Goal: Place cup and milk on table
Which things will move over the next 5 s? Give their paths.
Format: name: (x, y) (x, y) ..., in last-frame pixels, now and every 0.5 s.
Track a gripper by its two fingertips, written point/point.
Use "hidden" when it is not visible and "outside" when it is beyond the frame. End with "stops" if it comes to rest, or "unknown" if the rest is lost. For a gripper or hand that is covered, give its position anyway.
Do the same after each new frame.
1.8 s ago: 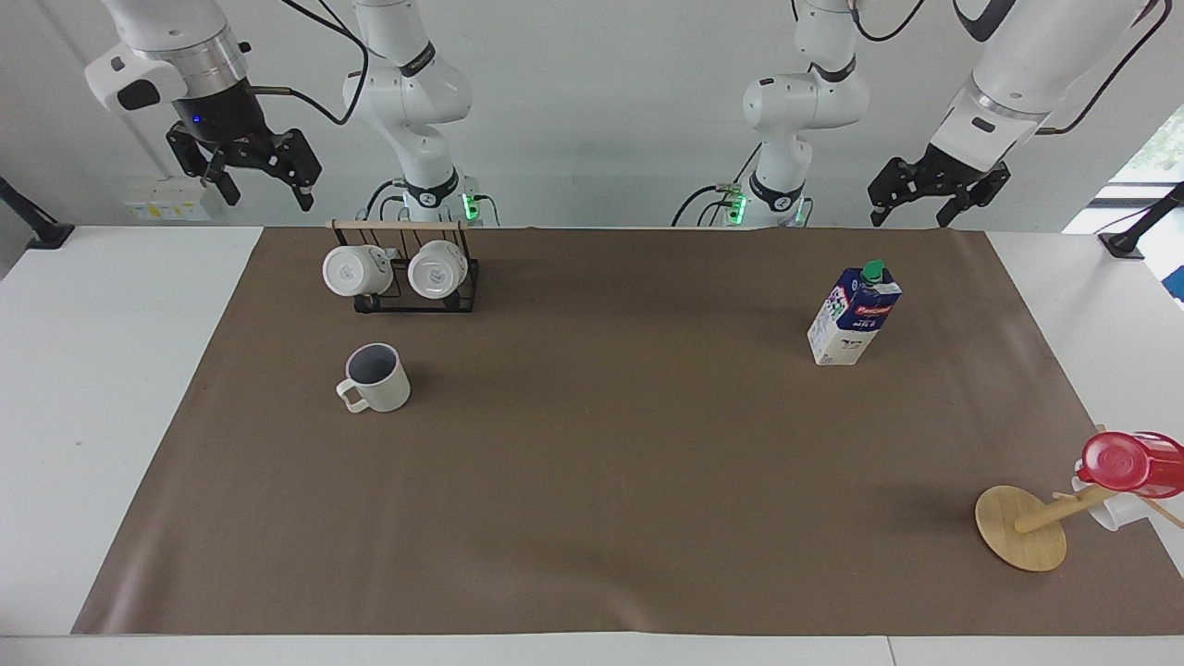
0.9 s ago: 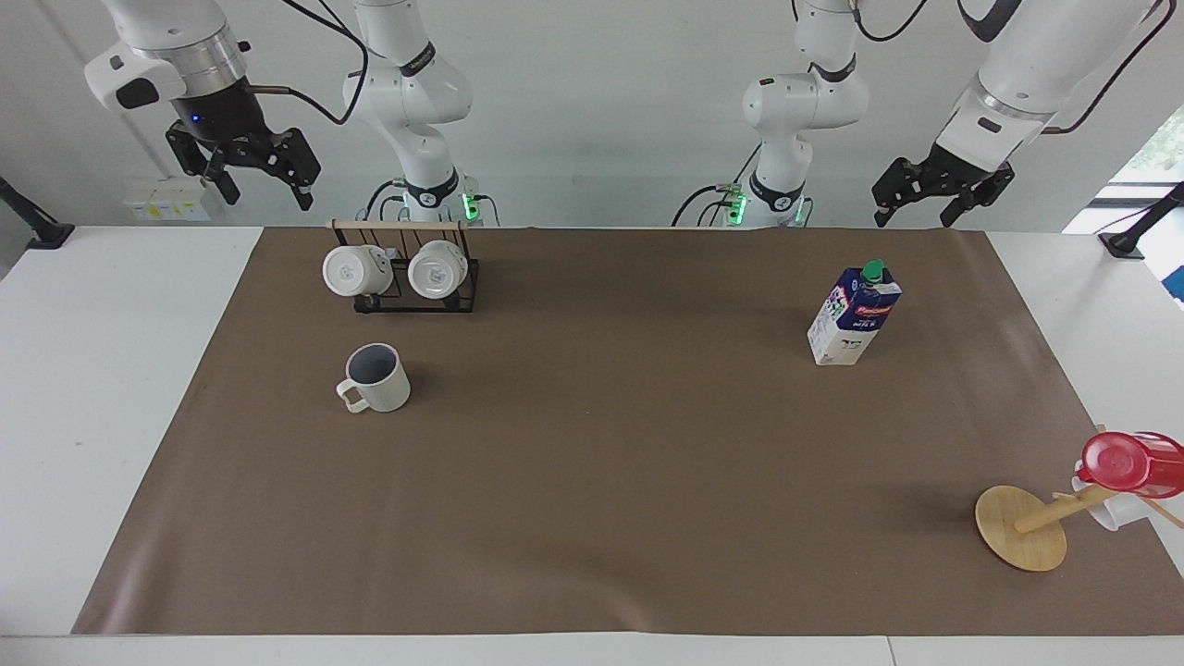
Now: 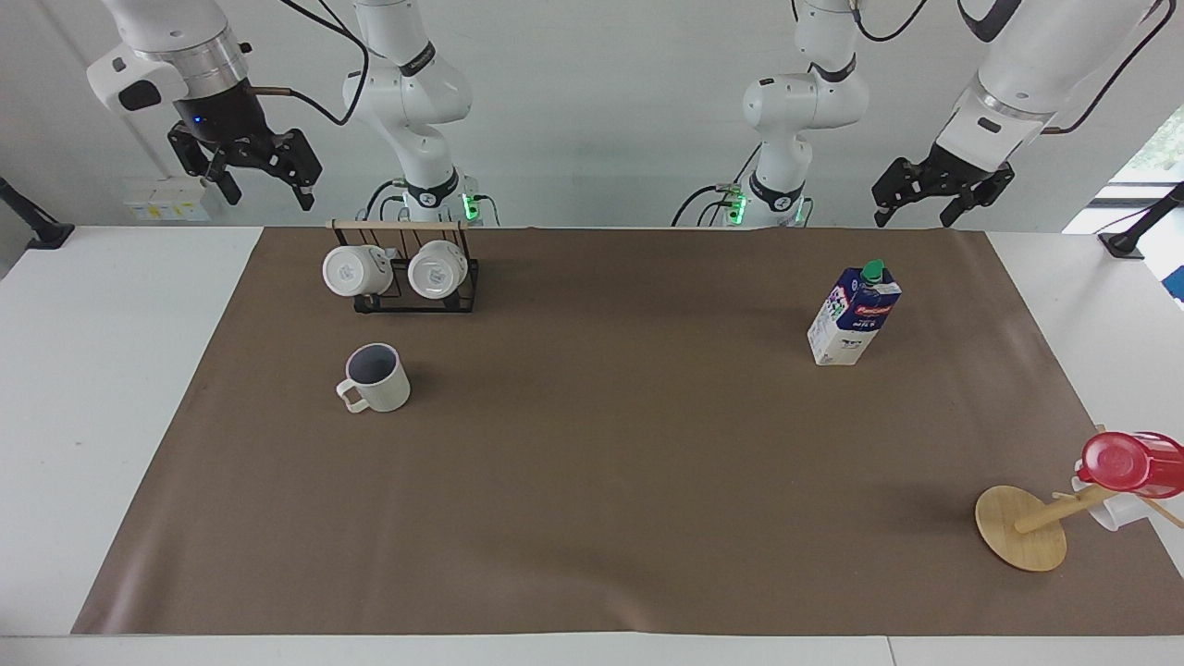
white mug with dark interior: (376, 377) (376, 377) (376, 377) (376, 377) (376, 377) (376, 377) (376, 377) (374, 378) (372, 381) (368, 377) (404, 360)
robot's left gripper: (884, 221)/(945, 220) (884, 220)/(945, 220) (884, 220)/(945, 220) (885, 220)/(945, 219) (885, 220)/(946, 219) (883, 219)/(943, 218) (868, 218)/(926, 217) (850, 234)/(905, 233) (848, 258)/(903, 259) stops
robot's right gripper: (238, 199)/(305, 205) (244, 204)/(311, 210) (273, 236)/(338, 244) (320, 304)/(380, 312) (348, 351)/(402, 360) (362, 368)/(413, 378) (369, 372)/(417, 383) (383, 379)/(408, 383) (396, 382)/(398, 382) (387, 368)/(389, 369) (437, 350)/(439, 350)

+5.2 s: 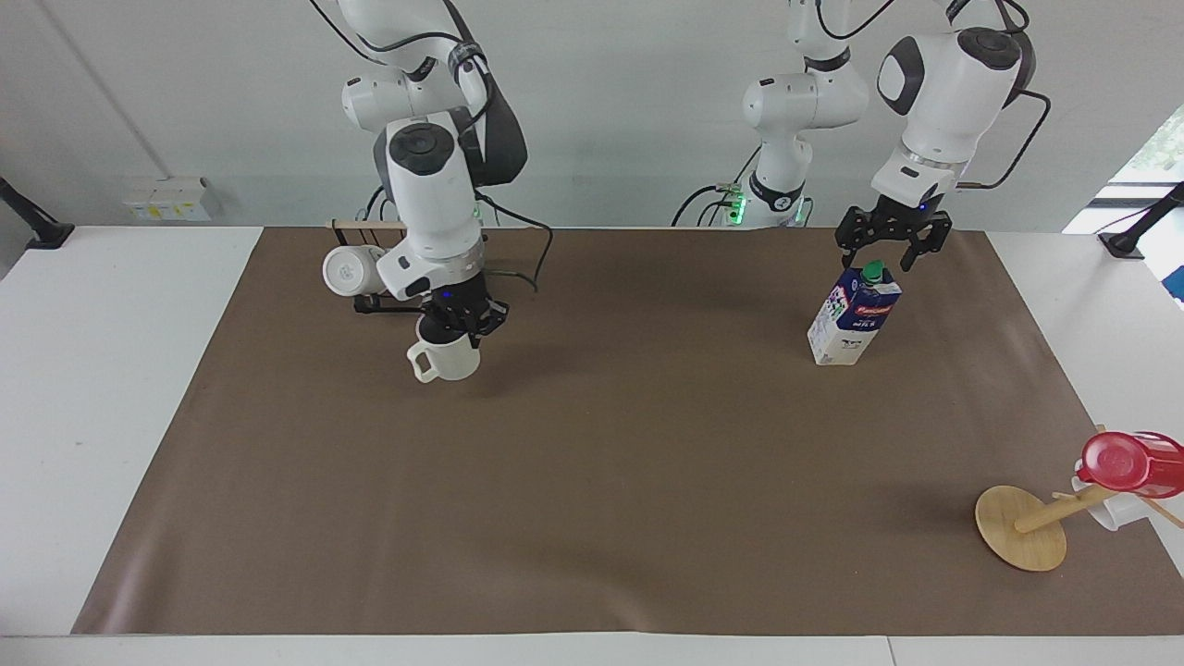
white mug with dark interior: (446, 348) (497, 342) (575, 339) stops
blue and white milk carton: (853, 314) (853, 314) (853, 314) (853, 314) (853, 314) (853, 314) (853, 314) (853, 312) (839, 297) (808, 289) (726, 291)
robot's left gripper: (849, 265)/(903, 267) (848, 271)/(902, 273) (846, 278)/(898, 280) (844, 283)/(897, 284) (847, 286)/(894, 287) (851, 288)/(887, 290) (855, 289)/(885, 290) (858, 276)/(890, 278) (804, 256)/(836, 255) (772, 258)/(804, 257) (727, 260)/(758, 260)
robot's right gripper: (483, 343)/(486, 343) (559, 337)/(561, 337) (600, 341)/(602, 341) (598, 343)/(599, 344) (599, 344)/(601, 345) (599, 345)/(602, 345) (586, 341)/(618, 346) (531, 329)/(586, 333) (435, 311)/(496, 315) (349, 265)/(414, 272) (281, 217)/(349, 227)

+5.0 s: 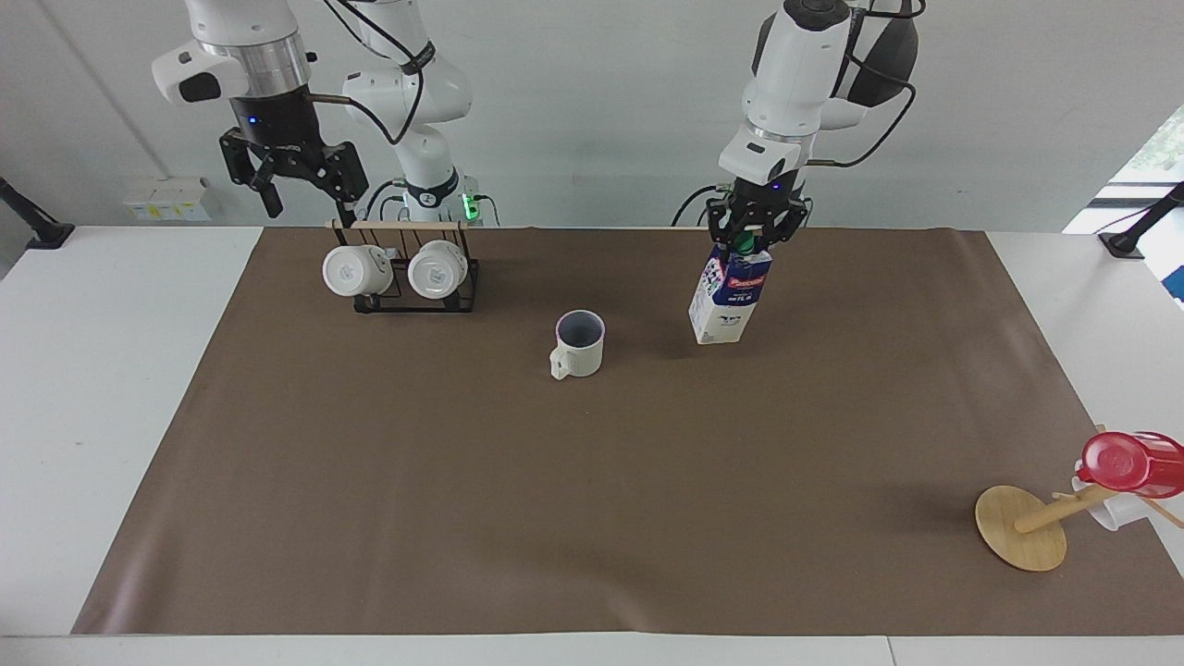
blue and white milk carton: (729, 290) (688, 302) (662, 313) (651, 321) stops
robot's left gripper: (730, 259)/(761, 259) (682, 273)/(712, 272) (647, 286)/(676, 284) (641, 294)/(671, 292) (641, 298)/(673, 296) (635, 298)/(678, 294) (635, 286)/(689, 280) (684, 259)/(744, 255) (789, 241)/(854, 236) (865, 234)/(931, 233) (883, 222)/(947, 219)
robot's right gripper: (285, 221)/(353, 231) (232, 188)/(302, 196) (248, 224)/(316, 231) (253, 219)/(320, 225) stops

